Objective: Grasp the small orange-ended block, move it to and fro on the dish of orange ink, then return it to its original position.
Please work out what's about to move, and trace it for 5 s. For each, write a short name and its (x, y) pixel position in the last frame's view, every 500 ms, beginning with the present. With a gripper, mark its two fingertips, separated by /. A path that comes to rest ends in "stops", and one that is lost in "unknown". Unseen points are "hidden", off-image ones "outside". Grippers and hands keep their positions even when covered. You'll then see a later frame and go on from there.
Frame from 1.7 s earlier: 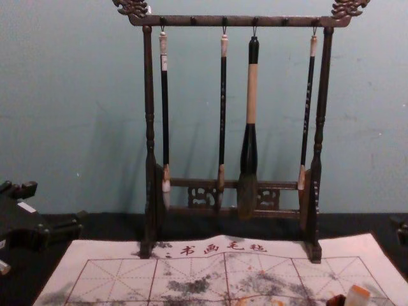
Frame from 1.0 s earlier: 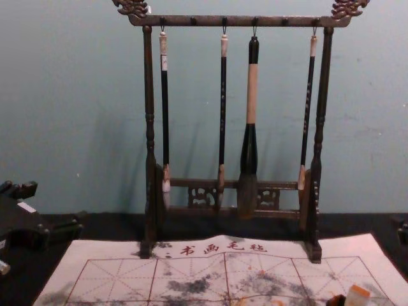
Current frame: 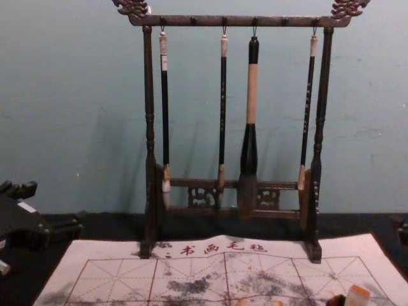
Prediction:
right gripper: (393, 222)/(400, 236) (393, 218)/(402, 235) (394, 215)/(403, 235) (386, 235)/(401, 253) (384, 253)/(373, 284) (381, 266)/(349, 303) (371, 277)/(343, 305) (370, 280)/(341, 305) (369, 282)/(340, 305) (363, 285)/(340, 304) (361, 289)/(347, 301)

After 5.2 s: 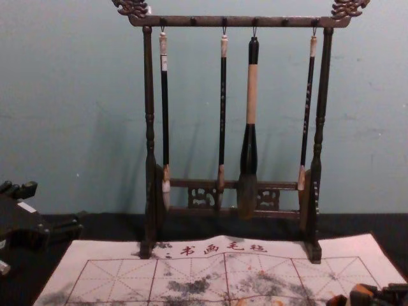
small orange-ended block: (358, 298) (358, 298) (358, 297) (358, 295) (356, 268) (328, 254) (294, 280) (273, 299) hidden hidden hidden
right gripper: (361, 290)/(352, 299) (361, 290)/(352, 299) (362, 287)/(353, 296) (363, 282)/(353, 292) (365, 249)/(356, 257) (338, 232)/(328, 241) (301, 259)/(291, 272) (273, 292)/(265, 301) (264, 305)/(255, 305) (255, 305)/(246, 305) (245, 305)/(237, 305)

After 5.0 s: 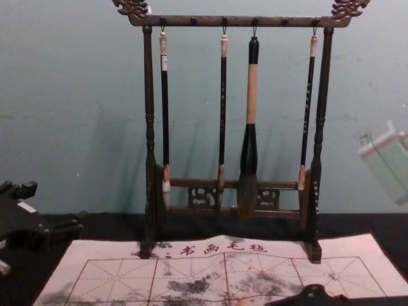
small orange-ended block: hidden (241, 303) (258, 303) hidden hidden hidden hidden (261, 303) hidden hidden hidden
right gripper: (245, 305)/(237, 305) (239, 302)/(232, 305) (258, 301)/(251, 305) (261, 305)/(254, 305) (253, 305)/(246, 305) (240, 305)/(233, 305) (242, 305)/(235, 305) (254, 303)/(247, 305) (265, 304)/(258, 305) (269, 305)/(262, 305) (262, 305)/(255, 305)

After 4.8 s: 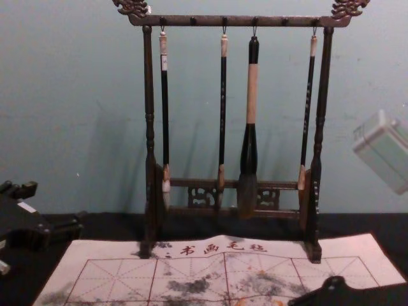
right gripper: (266, 305)/(259, 305) (257, 305)/(250, 305) (248, 305)/(242, 305) (239, 305)/(233, 305) (258, 303)/(252, 305) (271, 304)/(265, 305) (269, 305)/(263, 305) (256, 305)/(250, 305) (241, 305)/(235, 305) (252, 305)/(247, 305) (265, 302)/(259, 305)

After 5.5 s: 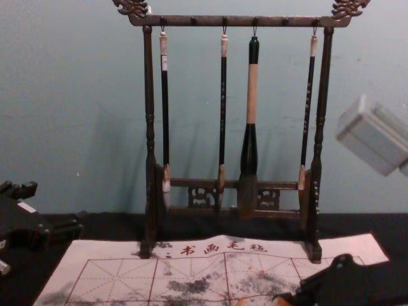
small orange-ended block: (281, 303) (316, 280) (351, 258) (361, 268) (366, 283) (364, 291) (362, 295) stops
right gripper: (277, 299)/(271, 305) (319, 271)/(311, 279) (362, 243)/(352, 252) (373, 252)/(363, 261) (377, 264)/(367, 275) (373, 273)/(363, 285) (368, 282)/(356, 295) (365, 287)/(353, 301) (364, 288)/(352, 301) (364, 287)/(352, 301) (365, 284)/(351, 302)

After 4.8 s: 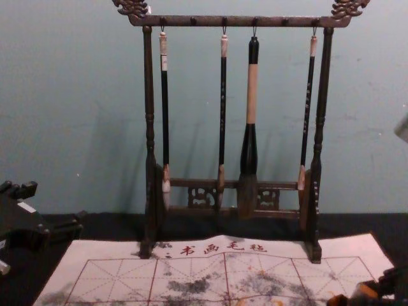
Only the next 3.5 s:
right gripper: (364, 287)/(352, 301) (366, 279)/(349, 304) (367, 275)/(347, 305) outside outside outside outside outside

